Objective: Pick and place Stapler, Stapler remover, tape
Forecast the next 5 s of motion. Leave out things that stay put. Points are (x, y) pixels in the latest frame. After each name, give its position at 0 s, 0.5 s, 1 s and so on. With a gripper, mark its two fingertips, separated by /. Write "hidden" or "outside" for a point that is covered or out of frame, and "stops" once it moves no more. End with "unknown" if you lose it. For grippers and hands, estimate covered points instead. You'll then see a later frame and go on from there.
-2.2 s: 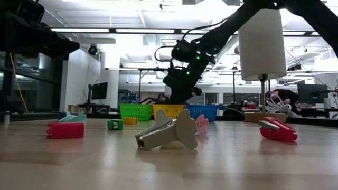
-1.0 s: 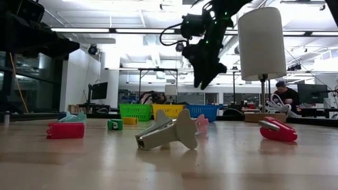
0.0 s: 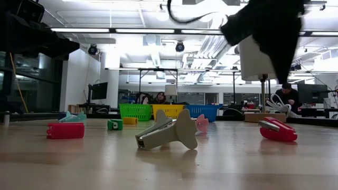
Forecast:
red mini stapler: hidden hidden hidden hidden hidden hidden hidden (297, 126) (253, 107) (202, 87) (162, 72)
pinkish-red mini stapler: (278, 129) (278, 129) (278, 129) (278, 129) (278, 129) (278, 129) (276, 129) (273, 130) (258, 130) stops
robot's left gripper: (78, 48)/(57, 42) (78, 48)/(57, 42) (78, 48)/(57, 42) (78, 48)/(57, 42) (78, 48)/(57, 42) (78, 48)/(57, 42) (78, 48)/(57, 42) (78, 48)/(57, 42) (78, 48)/(57, 42) (78, 47)/(57, 41) (77, 43)/(56, 32)
robot's right gripper: (285, 84)/(284, 83) outside/(332, 74) outside outside outside outside outside (303, 134)/(296, 131) (252, 109)/(251, 107) (201, 94)/(203, 92) (155, 73)/(157, 74)

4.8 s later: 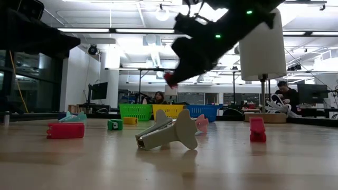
red mini stapler: (171, 80) (148, 60) (142, 44) (138, 32) (137, 26) (137, 26) (137, 27) (137, 27) (137, 28) (138, 28) (139, 36)
robot's left gripper: (79, 42)/(58, 35) (77, 33)/(55, 20) (90, 40)/(84, 30) (95, 30)/(90, 21) (122, 31)/(122, 23) (137, 30)/(134, 20) (140, 27)/(138, 16) (144, 26)/(141, 14) (151, 29)/(148, 18) (151, 27)/(148, 18) (150, 25)/(148, 17)
robot's right gripper: (170, 84)/(172, 83) (146, 62)/(148, 63) (138, 47)/(140, 48) (134, 29)/(135, 30) (133, 26)/(135, 28) (134, 28)/(136, 30) (134, 28)/(136, 30) (134, 28)/(136, 29) (134, 29)/(136, 31) (135, 30)/(136, 31) (137, 37)/(138, 38)

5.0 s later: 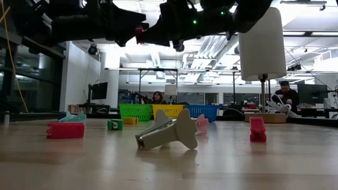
red mini stapler: (139, 36) (147, 27) (145, 28) (145, 27) (145, 26) (145, 27) (144, 28) (144, 28) (143, 49) (130, 74) (128, 78)
robot's left gripper: (150, 25)/(148, 17) (150, 22)/(147, 14) (150, 22)/(147, 14) (150, 23)/(147, 14) (150, 23)/(148, 17) (149, 23)/(149, 19) (149, 23)/(149, 20) (149, 24)/(149, 21) (146, 46)/(148, 45) (132, 72)/(135, 71) (130, 78)/(132, 77)
robot's right gripper: (137, 37)/(138, 38) (144, 29)/(146, 30) (143, 30)/(144, 31) (142, 29)/(143, 30) (142, 28)/(143, 29) (142, 28)/(143, 29) (142, 29)/(143, 30) (143, 33)/(146, 35) (150, 50)/(153, 51) (157, 59)/(161, 59) (160, 63)/(164, 63)

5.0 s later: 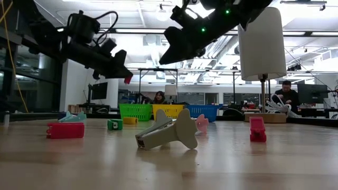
red mini stapler: (128, 78) (137, 98) hidden hidden hidden hidden hidden hidden hidden hidden hidden
pinkish-red mini stapler: (258, 130) (258, 130) (258, 130) (258, 130) (258, 130) (258, 130) (258, 130) (258, 130) (258, 130) (255, 130) (239, 120)
robot's left gripper: (130, 78)/(132, 77) (140, 94)/(143, 94) (137, 105)/(140, 106) (136, 106)/(142, 107) (138, 94)/(143, 93) (139, 87)/(143, 86) stops
robot's right gripper: (160, 63)/(164, 63) (162, 66)/(165, 66) (164, 70)/(168, 69) (164, 71)/(167, 70) (184, 69)/(185, 70) (225, 78)/(216, 77) (256, 92)/(237, 90) (267, 116)/(237, 109) (272, 135)/(242, 128) (265, 133)/(253, 130) (246, 128)/(240, 126)

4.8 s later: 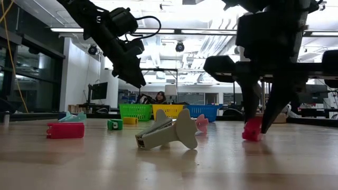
pinkish-red mini stapler: (253, 129) (217, 107) (190, 79) (171, 54) (168, 49) (168, 50) (168, 53) (162, 64) (148, 84) (139, 99) hidden
robot's left gripper: (140, 87)/(144, 85) (142, 86)/(146, 84) (158, 69)/(157, 63) (168, 56)/(165, 50) (171, 50)/(168, 44) (170, 50)/(168, 47) (169, 50)/(168, 48) (163, 66)/(163, 65) (146, 82)/(148, 83) (136, 101)/(138, 102) (136, 106)/(138, 106)
robot's right gripper: (261, 132)/(251, 130) (224, 110)/(220, 108) (195, 86)/(195, 84) (171, 50)/(172, 50) (170, 49)/(171, 49) (171, 51)/(172, 51) (170, 51)/(172, 51) (175, 57)/(179, 57) (178, 60)/(181, 59) stops

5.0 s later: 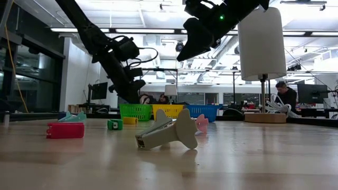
yellow mini stapler: (130, 121) (130, 121) (130, 121) (130, 121) (130, 121) (130, 121) (130, 121) (132, 118) (133, 115) (137, 109) (140, 101)
robot's left gripper: (136, 106)/(138, 106) (135, 103)/(139, 105) (129, 98)/(126, 96) (130, 105)/(124, 104) (132, 112)/(125, 113) (134, 114)/(127, 116) (133, 121)/(126, 122) (131, 121)/(128, 122) (130, 120)/(128, 121) (136, 108)/(135, 109) (140, 98)/(140, 99)
robot's right gripper: (178, 60)/(181, 60) (180, 64)/(183, 63) (184, 68)/(186, 67) stops

